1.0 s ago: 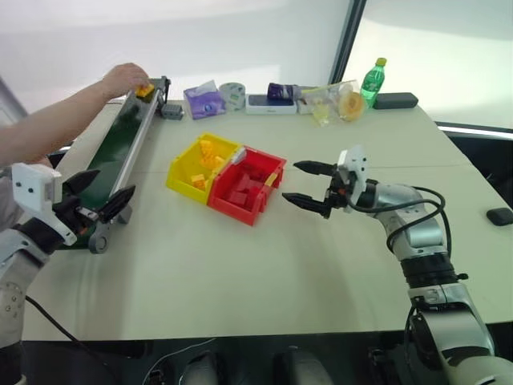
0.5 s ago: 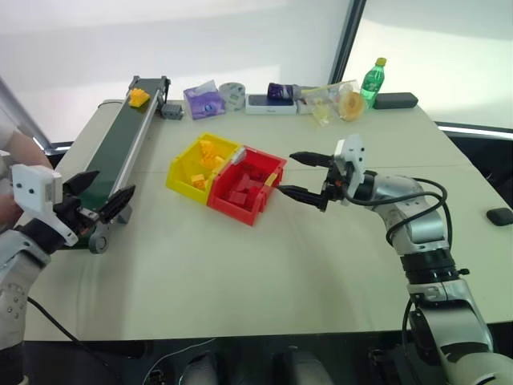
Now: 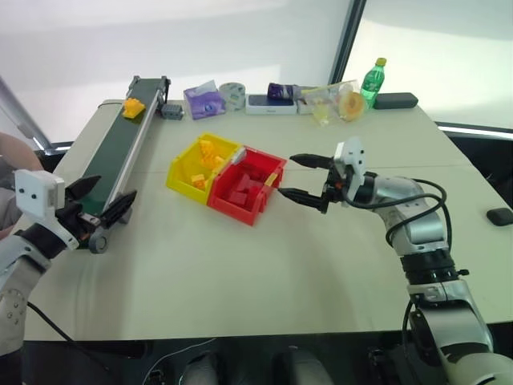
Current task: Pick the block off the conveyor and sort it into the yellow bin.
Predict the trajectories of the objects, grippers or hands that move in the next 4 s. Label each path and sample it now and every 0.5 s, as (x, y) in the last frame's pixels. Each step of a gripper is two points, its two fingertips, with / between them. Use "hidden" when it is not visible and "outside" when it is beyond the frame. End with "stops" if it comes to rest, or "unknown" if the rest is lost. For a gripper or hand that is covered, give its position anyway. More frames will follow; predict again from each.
yellow toy block: (133, 107) (127, 121) (121, 135) (111, 152) (100, 171) (90, 189) (102, 177) (156, 149) (201, 150)
left gripper: (101, 176)/(136, 190) (64, 199)/(105, 206) (16, 229)/(64, 225) (17, 220)/(64, 216) (36, 197)/(78, 196) (58, 186)/(93, 189) (89, 175)/(115, 178) (147, 145)/(169, 148) (192, 142)/(210, 145)

